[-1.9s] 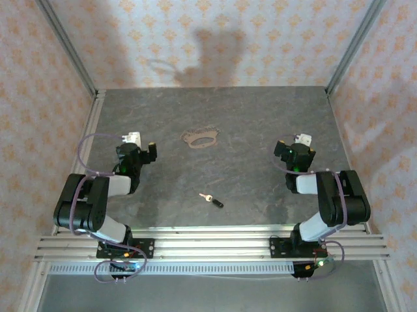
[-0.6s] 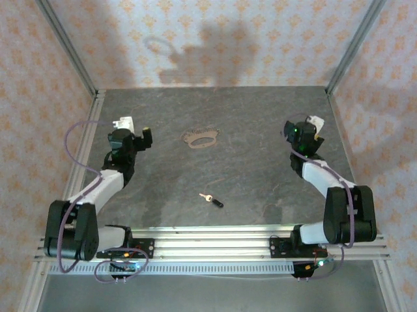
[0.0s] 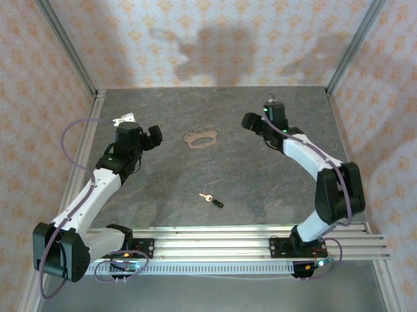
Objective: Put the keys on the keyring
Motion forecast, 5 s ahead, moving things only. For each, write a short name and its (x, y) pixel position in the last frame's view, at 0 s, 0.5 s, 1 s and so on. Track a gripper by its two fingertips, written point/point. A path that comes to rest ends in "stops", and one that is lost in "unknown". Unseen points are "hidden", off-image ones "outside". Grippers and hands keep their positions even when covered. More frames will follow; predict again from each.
metal keyring holder plate with rings: (200, 137) (200, 137) (200, 137) (202, 140) (199, 155) (199, 160) (199, 160) (195, 161) stops
robot's left gripper: (131, 137)/(154, 129) (143, 144)/(163, 133) (144, 144)/(164, 133) (145, 144)/(165, 133) (146, 143)/(166, 132) (149, 145)/(168, 134) (152, 153)/(172, 144) (162, 159)/(182, 152) (167, 158)/(187, 150) (170, 158)/(190, 150) (172, 157)/(192, 150)
robot's right gripper: (247, 120)/(262, 126) (203, 132)/(216, 134) (196, 140)/(209, 141) (197, 143)/(209, 144) (191, 161)/(203, 163) (205, 145)/(219, 146) (214, 165)/(227, 163) (201, 158)/(212, 157) (209, 154)/(218, 155) (207, 155)/(216, 156) (204, 167)/(210, 167)

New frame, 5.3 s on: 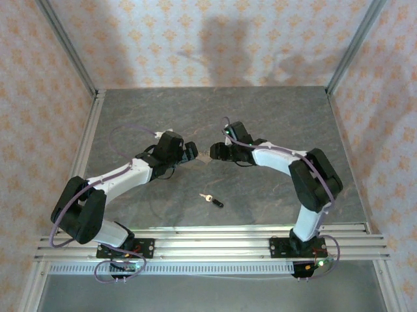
robot's left gripper: (172, 156)/(192, 149) (172, 156)/(193, 149) (172, 156)/(193, 149) (173, 155)/(194, 148) (171, 155)/(192, 148) (171, 155)/(192, 148) (163, 150)/(184, 142) (158, 150)/(177, 139) stops
robot's right gripper: (212, 153)/(221, 154) (208, 152)/(216, 153) (201, 165)/(208, 166) (204, 163)/(211, 163) (208, 164)/(214, 164) (204, 170)/(212, 170) (205, 177)/(213, 172) (202, 177)/(209, 171) (203, 173)/(207, 169) (204, 169)/(205, 169) (204, 154)/(204, 154)

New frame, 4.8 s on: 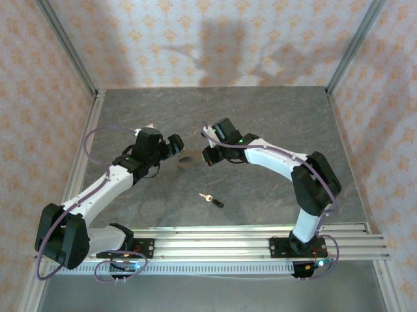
metal keyring holder plate with rings: (189, 159) (190, 160) (193, 166) stops
robot's right gripper: (205, 156)/(205, 156) (205, 160)/(205, 160) (211, 173)/(212, 173) (209, 173)/(215, 172) (211, 170)/(217, 168) (208, 175)/(214, 173) (206, 173)/(212, 170) (204, 173)/(210, 170) (206, 173)/(212, 171) (208, 172)/(211, 171) (210, 172)/(212, 171)

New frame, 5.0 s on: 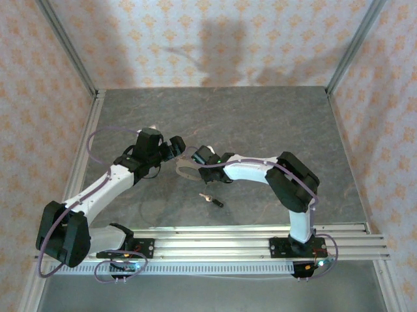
metal keyring holder plate with rings: (192, 168) (193, 168) (201, 159) (205, 150) (216, 150) (214, 149) (210, 148) (205, 148) (210, 150) (211, 148) (217, 146)
robot's left gripper: (162, 153)/(181, 143) (161, 153)/(180, 144) (161, 152)/(180, 143) (164, 142)/(181, 135) (186, 125)/(194, 123) (201, 124)/(205, 124) (206, 124)/(209, 124) (206, 125)/(210, 126) (206, 127)/(210, 128) (211, 126)/(211, 126) (213, 126)/(213, 126)
robot's right gripper: (210, 172)/(212, 171) (211, 171)/(211, 171) (211, 149)/(211, 149) (215, 136)/(215, 136) (211, 133)/(211, 133) (210, 132)/(210, 132) (209, 131)/(209, 131) (209, 131)/(209, 131) (210, 129)/(210, 129) (212, 128)/(212, 128) (215, 125)/(216, 125)

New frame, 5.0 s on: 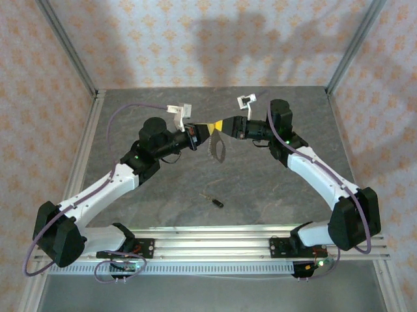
metal keyring holder plate with rings: (217, 146) (214, 147) (217, 144) (220, 135) (214, 106) (210, 104) (206, 107) (208, 108) (208, 109) (210, 112) (217, 115)
robot's left gripper: (213, 126)/(213, 126) (212, 127)/(212, 127) (188, 123)/(207, 121) (170, 120)/(193, 114) (162, 103)/(185, 97) (185, 89)/(198, 86) (196, 83)/(202, 80) (199, 83)/(204, 81) (204, 86)/(207, 84) (206, 86)/(207, 86) (211, 96)/(211, 96)
robot's right gripper: (215, 125)/(216, 125) (216, 125)/(216, 125) (221, 125)/(221, 125) (225, 113)/(225, 113) (220, 78)/(220, 78) (215, 80)/(215, 80) (210, 87)/(210, 87) (210, 87)/(210, 87) (209, 87)/(209, 87) (209, 87)/(209, 87) (231, 86)/(230, 90)

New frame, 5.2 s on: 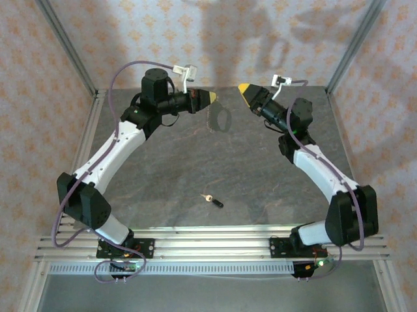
metal keyring holder plate with rings: (220, 116) (222, 117) (225, 118) (225, 117) (225, 116) (227, 113) (230, 111) (228, 113) stops
robot's left gripper: (214, 95)/(214, 95) (221, 94)/(221, 94) (223, 96)/(223, 96) (223, 93)/(223, 93) (221, 89)/(225, 89) (193, 91)/(212, 83) (202, 106)/(214, 99) (212, 95)/(217, 91) (219, 94)/(222, 91) (222, 92)/(226, 90) (225, 92)/(226, 91)
robot's right gripper: (240, 86)/(241, 90) (236, 94)/(237, 95) (229, 95)/(229, 96) (226, 96)/(226, 96) (227, 93)/(227, 93) (229, 95)/(229, 95) (234, 91)/(234, 91) (231, 94)/(231, 94) stops

